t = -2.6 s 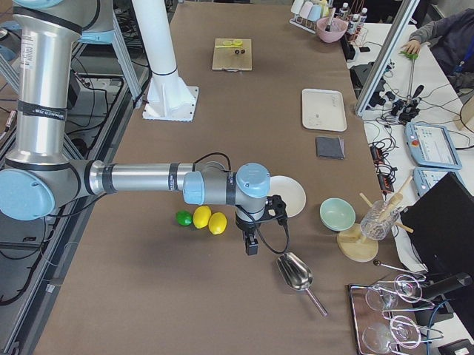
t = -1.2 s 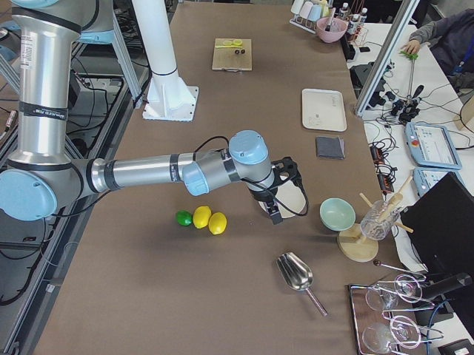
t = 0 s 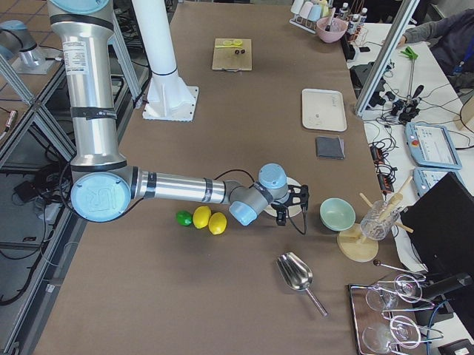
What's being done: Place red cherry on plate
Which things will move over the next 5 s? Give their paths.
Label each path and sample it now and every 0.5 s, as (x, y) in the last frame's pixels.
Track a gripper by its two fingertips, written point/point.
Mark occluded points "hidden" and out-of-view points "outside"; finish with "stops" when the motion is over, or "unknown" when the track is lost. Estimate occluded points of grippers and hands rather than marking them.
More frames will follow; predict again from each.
round cream plate: (283, 197) (283, 197) (284, 193) (283, 176) (273, 145) (264, 113) (260, 101) stops
robot's left gripper: outside outside outside outside outside outside outside outside (260, 14)/(258, 18) (249, 32)/(247, 37) (251, 42)/(249, 46)
robot's right gripper: (284, 205)/(284, 223) (278, 214)/(277, 227) (279, 215)/(279, 218) (283, 186)/(283, 187) (276, 136)/(275, 137) (259, 114)/(259, 115) (256, 107)/(253, 113) (272, 101)/(269, 116) (288, 124)/(289, 140) (290, 158)/(296, 177) (288, 173)/(296, 194)

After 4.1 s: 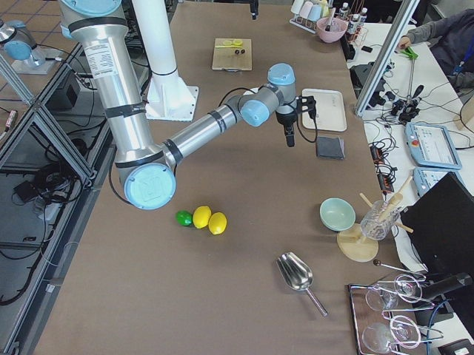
dark red cherry pair: (240, 52) (240, 52) (240, 52) (240, 52) (239, 51) (239, 51) (241, 53) (249, 62) (255, 75) (258, 92) (260, 100)
robot's left gripper: (258, 17)/(256, 21) (249, 34)/(246, 38) (250, 43)/(249, 46) (246, 48)/(247, 52) (245, 51)/(245, 54) (245, 53)/(245, 54) (246, 53)/(246, 54) (254, 61)/(254, 61) (264, 74)/(265, 75) (266, 85)/(267, 86) (266, 76)/(270, 81)
robot's right gripper: (289, 128)/(291, 145) (290, 161)/(296, 181) (288, 174)/(296, 195) (288, 176)/(295, 198) (288, 177)/(296, 199) (288, 178)/(295, 200) (287, 179)/(294, 201) (280, 190)/(285, 213) (264, 206)/(267, 230) (259, 214)/(260, 239) (255, 216)/(254, 241)

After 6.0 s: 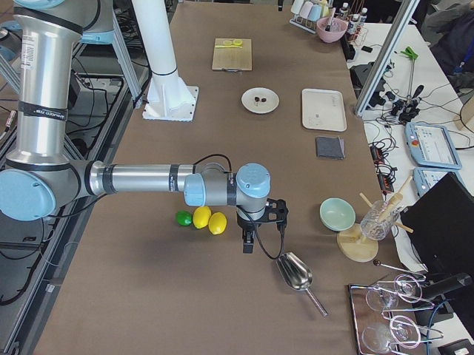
robot's left gripper: (282, 2)/(280, 11) outside outside stops

